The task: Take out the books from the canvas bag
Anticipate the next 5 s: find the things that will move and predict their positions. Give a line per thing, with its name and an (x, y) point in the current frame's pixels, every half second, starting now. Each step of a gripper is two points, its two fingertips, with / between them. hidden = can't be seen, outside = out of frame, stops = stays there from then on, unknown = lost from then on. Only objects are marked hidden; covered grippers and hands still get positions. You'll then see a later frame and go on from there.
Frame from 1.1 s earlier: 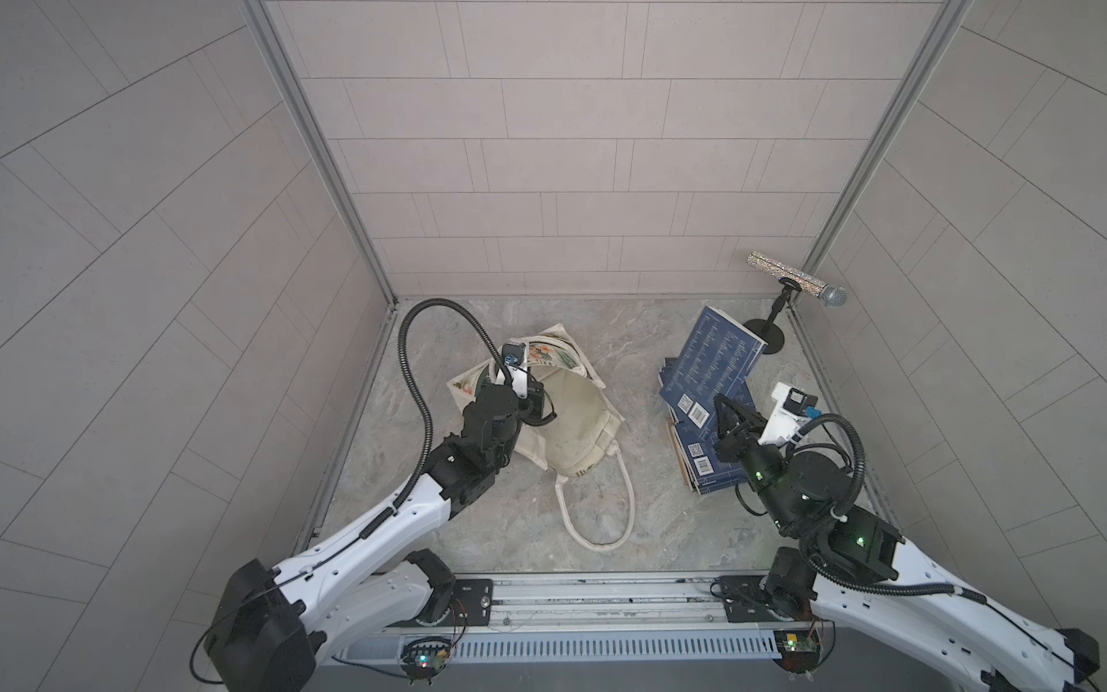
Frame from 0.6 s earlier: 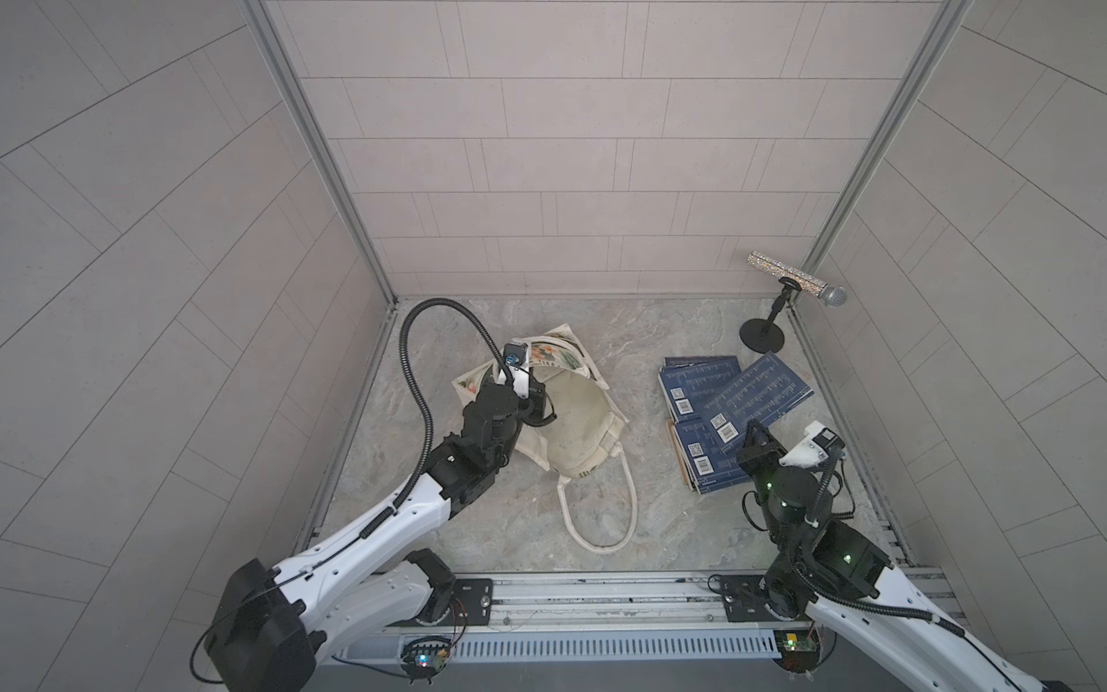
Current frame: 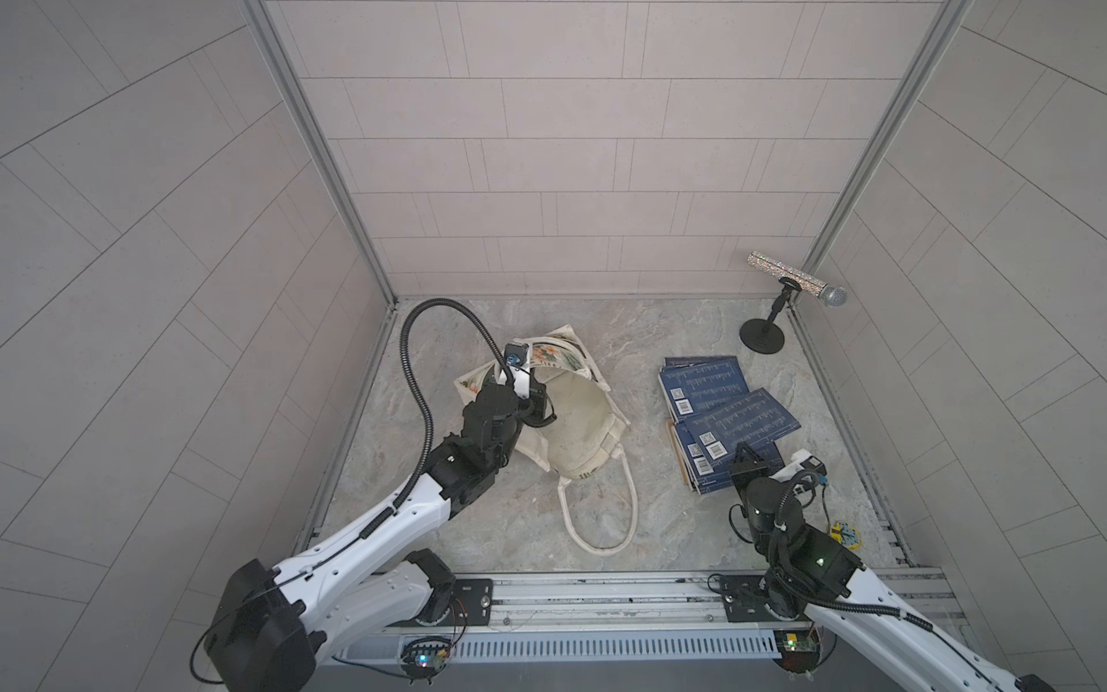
cream canvas tote bag: (548, 405) (548, 405) (549, 403) (550, 399) (551, 395) (555, 391) (562, 389) (560, 381) (569, 389) (575, 380) (571, 368)
left gripper: (531, 379)/(540, 382) (531, 379)/(540, 382) (532, 374)/(540, 378) (533, 367)/(542, 370) (534, 360)/(543, 363) (544, 355)/(552, 358) (545, 353)/(554, 356) (537, 345)/(546, 349) (522, 349)/(556, 350) (470, 344)/(536, 340) (424, 367)/(500, 361)
right gripper: (740, 443)/(744, 452) (728, 447)/(734, 457) (702, 453)/(707, 468) (660, 461)/(666, 483) (619, 469)/(626, 499) (587, 472)/(595, 504) (587, 449)/(592, 482) (585, 438)/(589, 471) (590, 429)/(595, 461) (590, 409)/(595, 432) (584, 387)/(589, 400)

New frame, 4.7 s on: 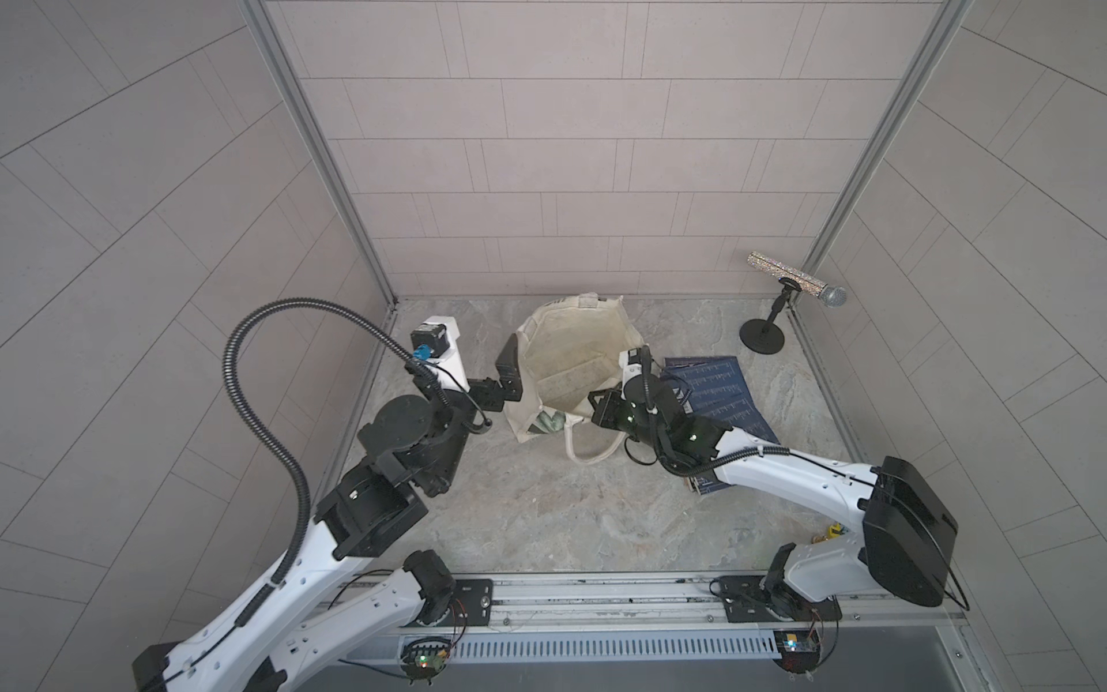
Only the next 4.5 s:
left gripper: (439, 339)/(515, 332) (415, 383)/(491, 378) (409, 392)/(490, 386) (413, 401)/(495, 388) (406, 416)/(473, 399) (408, 413)/(465, 401) (402, 410)/(454, 395) (412, 408)/(460, 395) (412, 398)/(459, 384) (415, 396)/(463, 386)
right gripper: (588, 394)/(593, 412) (581, 382)/(586, 392) (584, 370)/(588, 382) (630, 363)/(647, 405) (713, 392)/(777, 389) (719, 398)/(786, 390) (718, 391)/(778, 389) stops

